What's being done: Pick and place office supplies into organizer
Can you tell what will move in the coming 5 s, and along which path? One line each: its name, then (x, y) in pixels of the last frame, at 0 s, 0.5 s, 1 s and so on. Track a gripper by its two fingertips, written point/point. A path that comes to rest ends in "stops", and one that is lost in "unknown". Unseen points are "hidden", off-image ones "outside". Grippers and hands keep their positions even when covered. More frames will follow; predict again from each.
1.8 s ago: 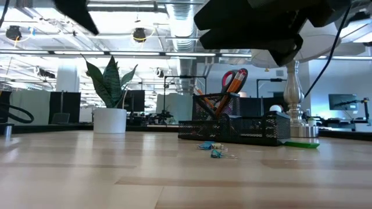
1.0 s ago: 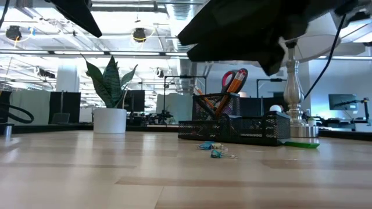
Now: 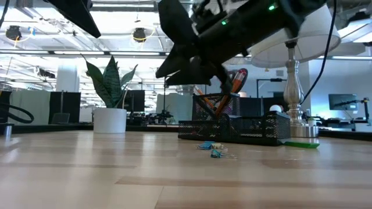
light blue binder clip: (209, 143) (209, 143) (209, 143) (209, 143) (209, 143) (209, 143) (209, 143) (209, 143) (209, 143) (209, 143) (190, 142)
robot's left gripper: (99, 37)/(94, 31) (99, 38)/(93, 32) (99, 38)/(93, 31) (99, 38)/(93, 32) (97, 39)/(91, 32) (96, 39)/(91, 32) (96, 39)/(91, 32) (96, 39)/(90, 32) (95, 40)/(88, 33) stops
robot's right gripper: (158, 76)/(167, 82) (146, 72)/(154, 82) (149, 83)/(157, 92) (142, 64)/(149, 73) (189, 91)/(197, 97) (205, 122)/(210, 123) (212, 129)/(218, 128) (216, 139)/(221, 130) (209, 148)/(211, 142) (217, 153)/(217, 149) (208, 148)/(208, 148)

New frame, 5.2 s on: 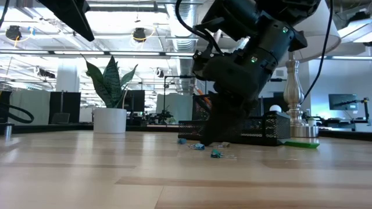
robot's right gripper: (204, 146)/(204, 146) (211, 142)/(211, 141) (238, 144)/(231, 139) (233, 143)/(224, 138) (219, 139)/(210, 135) (229, 143)/(218, 139) (226, 142)/(216, 138) (233, 157)/(222, 151) (236, 158)/(226, 154) (230, 157)/(223, 153) (215, 139)/(212, 138)

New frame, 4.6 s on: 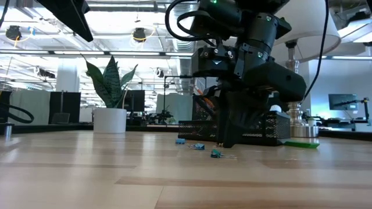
robot's left gripper: (91, 41)/(84, 35) (91, 41)/(84, 35) (91, 41)/(84, 35) (91, 41)/(83, 35) (92, 41)/(84, 35) (92, 41)/(84, 35) (92, 50)/(87, 44) (112, 104)/(115, 110) (169, 106)/(187, 99) (179, 144)/(200, 139) (171, 144)/(191, 141)
robot's right gripper: (229, 156)/(224, 154) (205, 122)/(203, 121) (206, 106)/(205, 105) (201, 119)/(201, 118) (209, 124)/(208, 119) (184, 100)/(184, 99) (189, 73)/(196, 81) (214, 56)/(224, 63) (278, 54)/(287, 53) (286, 46)/(294, 46) (285, 46)/(294, 46)

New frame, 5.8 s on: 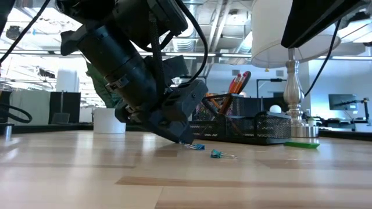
robot's left gripper: (174, 147)/(184, 150) (180, 135)/(183, 136) (202, 106)/(205, 106) (199, 119)/(202, 119) (203, 126)/(206, 125) (203, 124)/(213, 122) (201, 117)/(210, 118) (175, 100)/(182, 103) (178, 141)/(181, 152) (197, 147)/(203, 156) (184, 160)/(191, 167)
robot's right gripper: (286, 46)/(294, 46) (288, 47)/(296, 47) (288, 47)/(296, 47) (288, 47)/(296, 47) (288, 47)/(296, 47) (289, 47)/(296, 47) (291, 47)/(298, 46) (300, 42)/(307, 43) (292, 45)/(300, 46) stops

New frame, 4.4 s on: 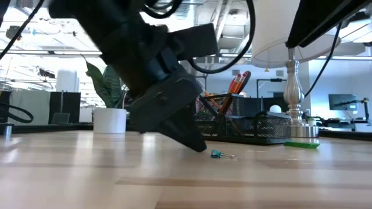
robot's left gripper: (196, 143)/(201, 152) (187, 158)/(194, 165) (187, 162)/(190, 165) (199, 109)/(201, 110) (213, 110)/(214, 110) (209, 125)/(212, 126) (210, 124)/(214, 126) (210, 114)/(217, 117) (157, 85)/(161, 89) (111, 19)/(114, 20) outside
robot's right gripper: (293, 45)/(300, 46) (293, 45)/(300, 46) (296, 47)/(303, 47) (296, 47)/(303, 47) (296, 47)/(304, 47) (295, 47)/(303, 48) (296, 47)/(303, 47) (298, 47)/(305, 47) (323, 36)/(330, 38) (273, 7)/(275, 24) outside/(301, 5)

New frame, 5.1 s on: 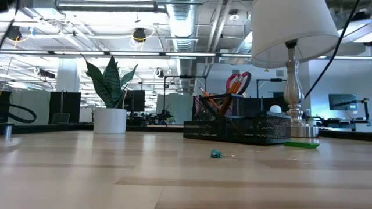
robot's left gripper: outside (66, 2)/outside (69, 25)/(62, 12) (67, 28)/(59, 15) (64, 30)/(56, 17) (64, 34)/(55, 21) (63, 38)/(55, 26) stops
robot's right gripper: outside outside (212, 24)/(208, 42) (205, 14)/(197, 27) (186, 82)/(185, 90) (206, 120)/(210, 127) (216, 133)/(218, 136) (213, 145)/(217, 149) (192, 171)/(199, 167) (225, 184)/(224, 177) (235, 189)/(233, 180)

